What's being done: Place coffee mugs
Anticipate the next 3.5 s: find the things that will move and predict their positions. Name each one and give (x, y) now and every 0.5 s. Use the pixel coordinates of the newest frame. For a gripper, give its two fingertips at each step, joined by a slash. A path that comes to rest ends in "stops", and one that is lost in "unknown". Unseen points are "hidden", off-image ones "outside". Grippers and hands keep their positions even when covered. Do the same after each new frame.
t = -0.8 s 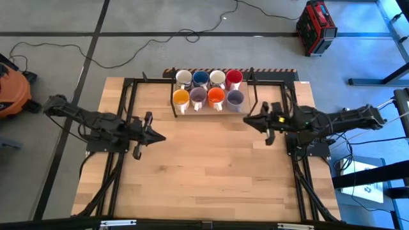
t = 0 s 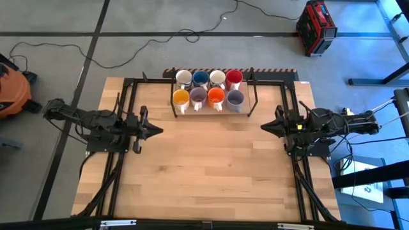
robot's right gripper: (260, 128)/(260, 128) (269, 127)/(269, 127) (263, 129)/(263, 129) (258, 132)/(258, 132) (257, 137)/(257, 136) stops

